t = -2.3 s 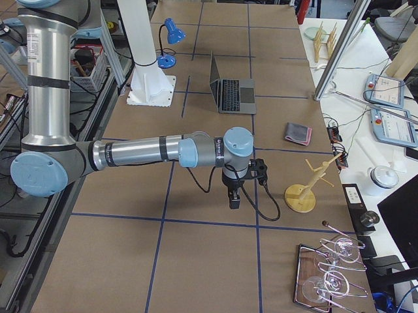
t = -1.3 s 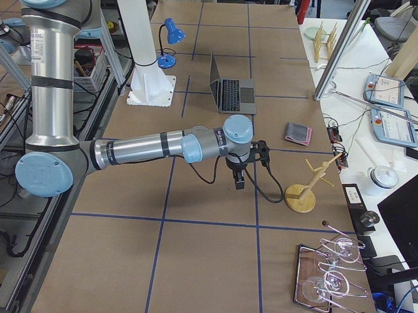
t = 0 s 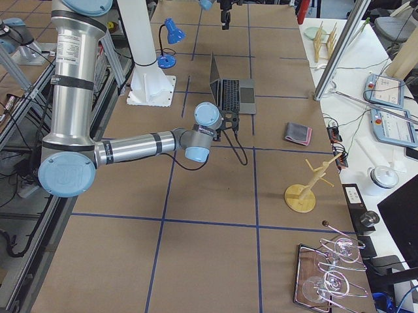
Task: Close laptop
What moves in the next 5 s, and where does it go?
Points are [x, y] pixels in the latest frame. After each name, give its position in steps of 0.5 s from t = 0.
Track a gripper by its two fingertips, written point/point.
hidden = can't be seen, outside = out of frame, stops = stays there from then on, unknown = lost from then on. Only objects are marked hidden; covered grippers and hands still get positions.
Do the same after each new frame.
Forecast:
robot's left gripper: [228, 32]/[225, 32] [218, 49]/[216, 48] [209, 56]/[209, 56] [210, 59]/[210, 59] [211, 59]/[211, 59] [211, 59]/[211, 59] [211, 59]/[211, 59] [211, 59]/[211, 59] [215, 59]/[214, 59] [220, 57]/[220, 57] [228, 59]/[228, 59]
robot's right gripper: [219, 118]/[219, 136] [208, 111]/[209, 121] [193, 112]/[193, 112] [194, 99]/[194, 99] [201, 91]/[201, 91] [200, 91]/[200, 91] [201, 86]/[201, 86] [206, 84]/[206, 84] [214, 84]/[214, 85] [220, 83]/[220, 84] [229, 85]/[229, 85]

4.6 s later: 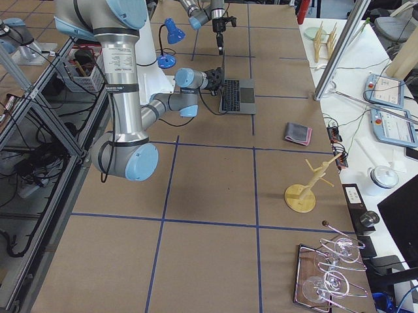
robot's left gripper: [221, 57]/[221, 57] [230, 60]/[230, 60] [238, 66]/[238, 66] [245, 74]/[245, 74] [246, 79]/[246, 79] [247, 68]/[248, 70] [249, 37]/[248, 44] [249, 7]/[245, 14] outside outside outside
robot's right gripper: [221, 84]/[221, 84] [230, 85]/[230, 85] [239, 87]/[239, 87] [247, 100]/[247, 100] [250, 106]/[250, 106] [255, 107]/[254, 113] [256, 121]/[257, 135] [246, 168]/[252, 187] [224, 192]/[229, 214] stops

